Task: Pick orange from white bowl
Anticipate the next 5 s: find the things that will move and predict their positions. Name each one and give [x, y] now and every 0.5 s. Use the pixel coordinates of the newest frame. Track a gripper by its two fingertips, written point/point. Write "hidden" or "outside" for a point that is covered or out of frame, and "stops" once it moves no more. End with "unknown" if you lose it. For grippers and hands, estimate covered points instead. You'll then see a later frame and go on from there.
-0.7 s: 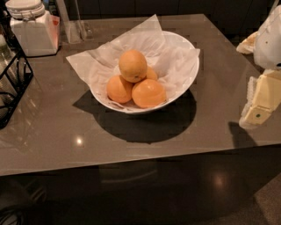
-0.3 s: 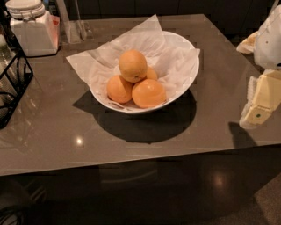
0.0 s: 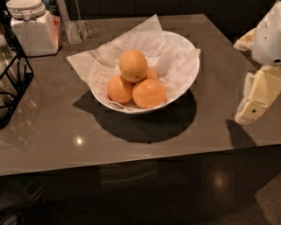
orange: [133, 66] [133, 66] [133, 66] [133, 66] [133, 66] [133, 66] [133, 66] [133, 66] [133, 64] [136, 58] [146, 52]
robot gripper: [239, 120]/[235, 47] [208, 101]/[205, 42] [190, 89]/[186, 37] [179, 86]/[175, 37] [164, 89]/[156, 44] [145, 88]/[137, 47] [136, 86]/[130, 51] [133, 83]/[129, 53] [132, 81]/[129, 51] [135, 77]/[133, 45] [143, 75]/[143, 36]

